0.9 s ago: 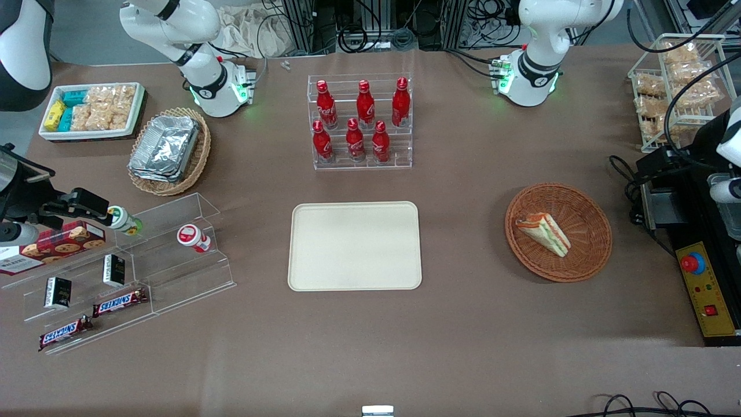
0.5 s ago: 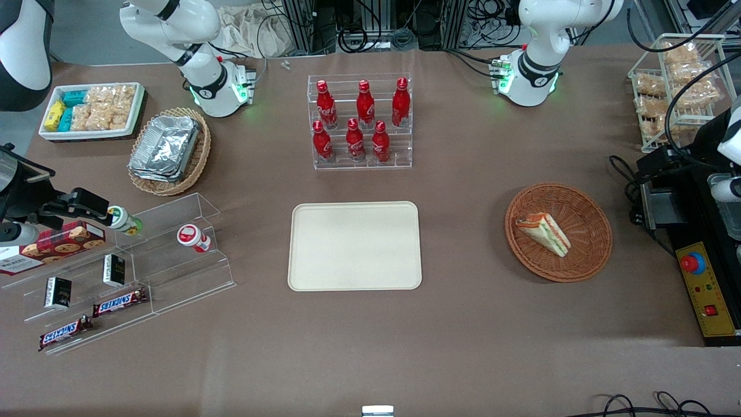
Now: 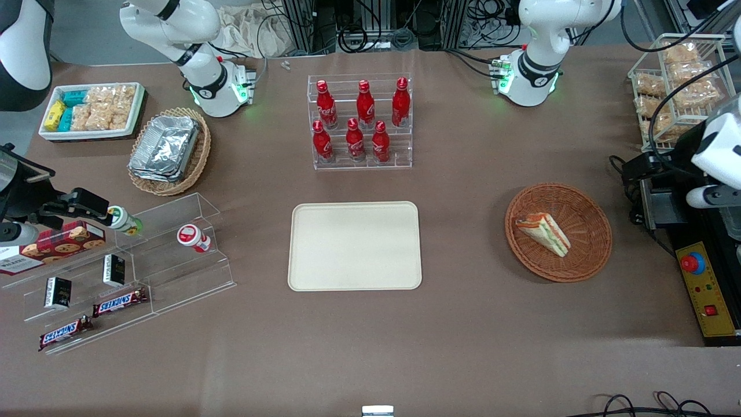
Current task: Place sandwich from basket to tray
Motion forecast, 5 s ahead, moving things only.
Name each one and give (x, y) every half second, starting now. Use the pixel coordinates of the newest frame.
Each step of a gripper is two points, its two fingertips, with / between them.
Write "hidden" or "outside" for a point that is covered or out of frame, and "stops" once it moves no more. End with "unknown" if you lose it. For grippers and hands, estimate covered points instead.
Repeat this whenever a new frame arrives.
triangular sandwich: (544, 233) (544, 233) (544, 233) (544, 233) (544, 233) (545, 233) (553, 234) (576, 211) (522, 206) (481, 215) (442, 226)
gripper: (624, 183)/(671, 178) (587, 190)/(624, 176) (557, 211)/(584, 192) (540, 226)/(562, 206) (537, 237)/(557, 217) (538, 237)/(551, 222) (550, 233)/(552, 229) (576, 207)/(579, 203) (521, 199)/(526, 196) (437, 199)/(444, 197) (399, 219)/(403, 219)

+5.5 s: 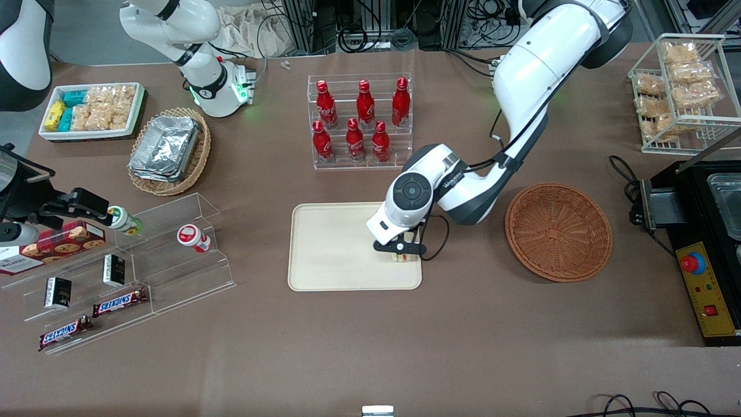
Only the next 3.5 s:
gripper: (396, 225)/(400, 226) (392, 228)/(405, 230) (399, 223)/(433, 225) (490, 202)/(533, 198) (581, 195)/(628, 197) (626, 191)/(675, 191) (635, 188)/(684, 188) (633, 190)/(682, 190)

